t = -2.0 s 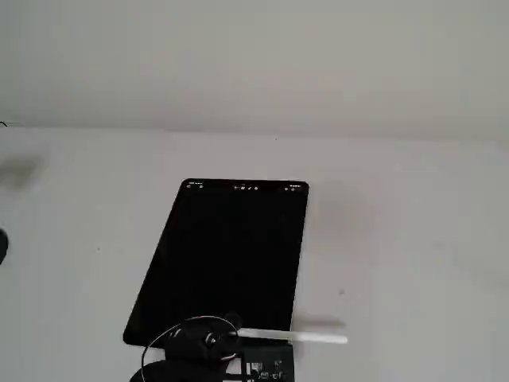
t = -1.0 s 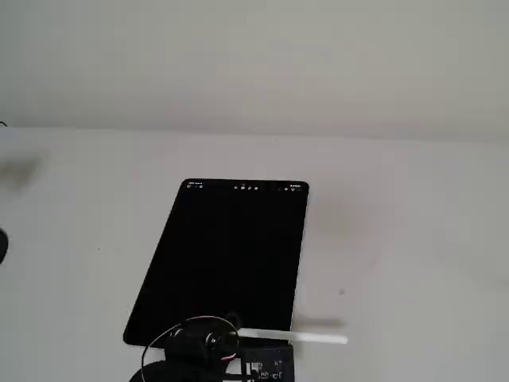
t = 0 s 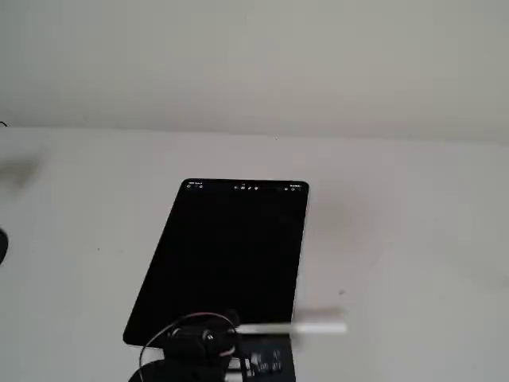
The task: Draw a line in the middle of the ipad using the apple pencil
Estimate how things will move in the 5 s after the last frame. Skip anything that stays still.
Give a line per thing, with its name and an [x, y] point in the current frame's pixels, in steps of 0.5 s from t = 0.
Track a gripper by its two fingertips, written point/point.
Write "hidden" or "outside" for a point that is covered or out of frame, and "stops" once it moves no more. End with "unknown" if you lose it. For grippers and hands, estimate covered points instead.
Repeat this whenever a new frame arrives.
white Apple Pencil: [265, 329] [238, 251] [235, 193] [244, 165] [238, 157] [236, 156] [235, 158] [235, 161] [231, 172] [227, 184] [223, 196]
black robot gripper: [231, 336]/[231, 318] [226, 275]/[213, 264] [234, 218]/[220, 213] [243, 189]/[229, 185] [243, 183]/[228, 180] [243, 182]/[227, 180] [243, 185]/[227, 184] [243, 188]/[227, 188] [240, 199]/[226, 200] [237, 213]/[224, 214] [235, 225]/[221, 226]

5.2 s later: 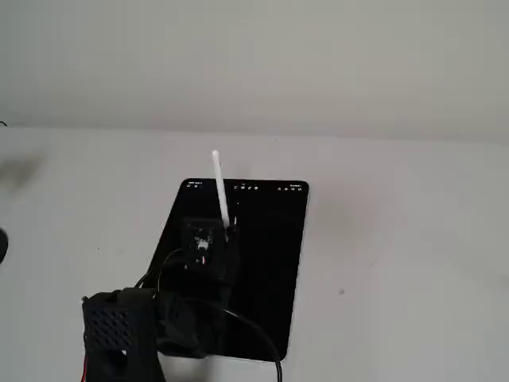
white Apple Pencil: [222, 201] [220, 212] [219, 218] [219, 218] [219, 218] [220, 210] [230, 188] [261, 229] [265, 270] [248, 297] [241, 316]
black robot gripper: [234, 229]/[220, 231] [231, 239]/[218, 241] [230, 244]/[216, 246] [230, 244]/[216, 246] [230, 244]/[216, 247] [229, 237]/[215, 238] [229, 214]/[215, 210] [238, 244]/[231, 231] [228, 278]/[226, 260] [210, 303]/[208, 285] [203, 323]/[201, 305]

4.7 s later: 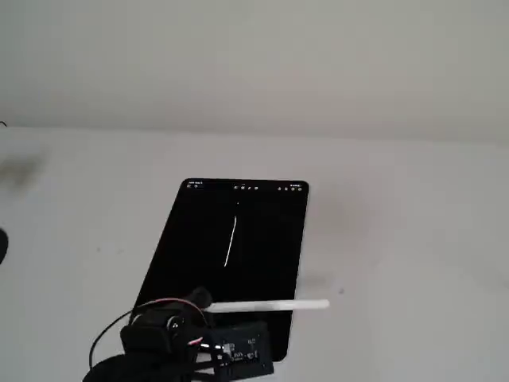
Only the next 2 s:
white Apple Pencil: [242, 306] [240, 323] [238, 340] [237, 353] [237, 353]
black robot gripper: [204, 313]/[201, 295] [203, 329]/[201, 311] [202, 346]/[202, 328] [201, 359]/[202, 341] [201, 359]/[202, 341]

